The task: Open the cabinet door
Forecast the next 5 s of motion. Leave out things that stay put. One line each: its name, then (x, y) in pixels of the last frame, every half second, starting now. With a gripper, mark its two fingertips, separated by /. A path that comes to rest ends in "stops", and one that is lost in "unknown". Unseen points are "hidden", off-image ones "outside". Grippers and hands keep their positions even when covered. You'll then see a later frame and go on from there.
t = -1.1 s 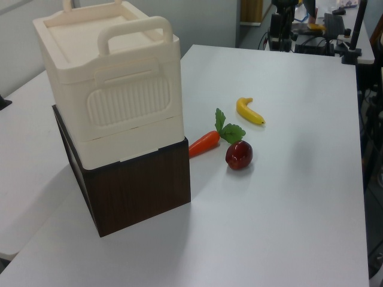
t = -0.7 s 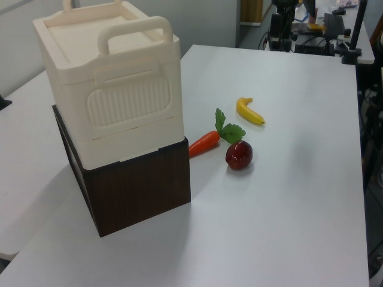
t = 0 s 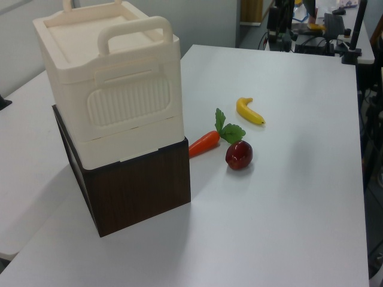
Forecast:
gripper: (283, 34)/(274, 44) (267, 32)/(261, 41) (250, 37)/(252, 48) (204, 51)/(209, 63) (179, 64)/(182, 77) (175, 73)/(178, 80) (176, 77)/(177, 80) (183, 76)/(184, 79) (198, 71)/(200, 74) (221, 39)/(227, 50) (216, 28)/(224, 40)

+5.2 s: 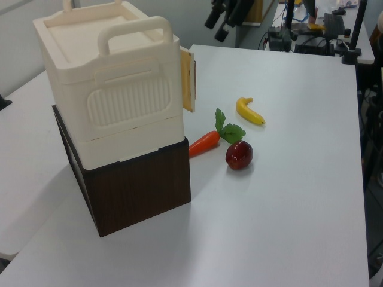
cream plastic cabinet door: (164, 66) (165, 66) (170, 64) (176, 58) (181, 51) (181, 47) (180, 46) (180, 46) (176, 44) (173, 42) (173, 41)
gripper: (208, 28)/(217, 40) (184, 45)/(193, 59) (185, 48)/(193, 62) (204, 31)/(210, 42) (214, 30)/(218, 40) (227, 45)/(225, 57) (237, 59)/(232, 71) (230, 54)/(222, 64) (238, 45)/(228, 55) (239, 43)/(229, 53) (251, 53)/(241, 63)

